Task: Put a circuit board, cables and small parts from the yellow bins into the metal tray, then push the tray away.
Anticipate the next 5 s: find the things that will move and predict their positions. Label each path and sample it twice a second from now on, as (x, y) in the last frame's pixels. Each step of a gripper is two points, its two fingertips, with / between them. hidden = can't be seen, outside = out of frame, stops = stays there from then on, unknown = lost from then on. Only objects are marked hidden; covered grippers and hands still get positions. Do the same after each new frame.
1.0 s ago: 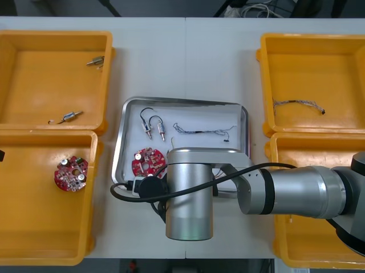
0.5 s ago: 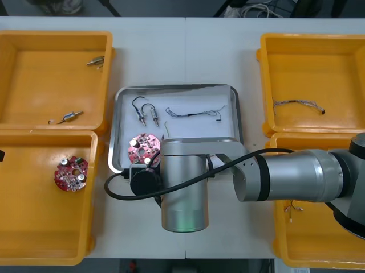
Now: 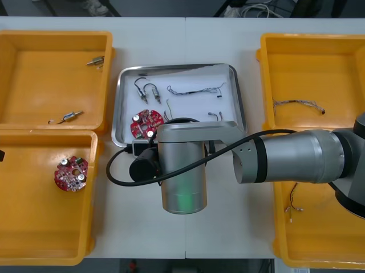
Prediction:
metal tray: (179, 104) (182, 84) (184, 69) (183, 61) (183, 55) stops
round red circuit board: (147, 125) (152, 104) (155, 87) (155, 78) (155, 71) hidden (155, 71) stops
small metal cylinder with wire: (141, 92) (147, 72) (150, 56) (151, 48) (152, 41) stops
small metal cylinder with wire: (154, 92) (159, 72) (163, 57) (163, 49) (164, 42) stops
twisted grey cable: (196, 91) (200, 72) (202, 58) (203, 51) (203, 45) stops
red and black cable: (193, 122) (196, 103) (197, 88) (197, 79) (197, 73) hidden (197, 73) stops
right gripper: (187, 139)/(187, 147) (186, 117)/(186, 124) (186, 100)/(186, 108) (187, 93)/(186, 100) (187, 88)/(186, 96) (186, 98)/(184, 106) (189, 128)/(185, 136) (223, 135)/(221, 144) (273, 128)/(273, 136) (330, 140)/(330, 149) (353, 151)/(354, 160)

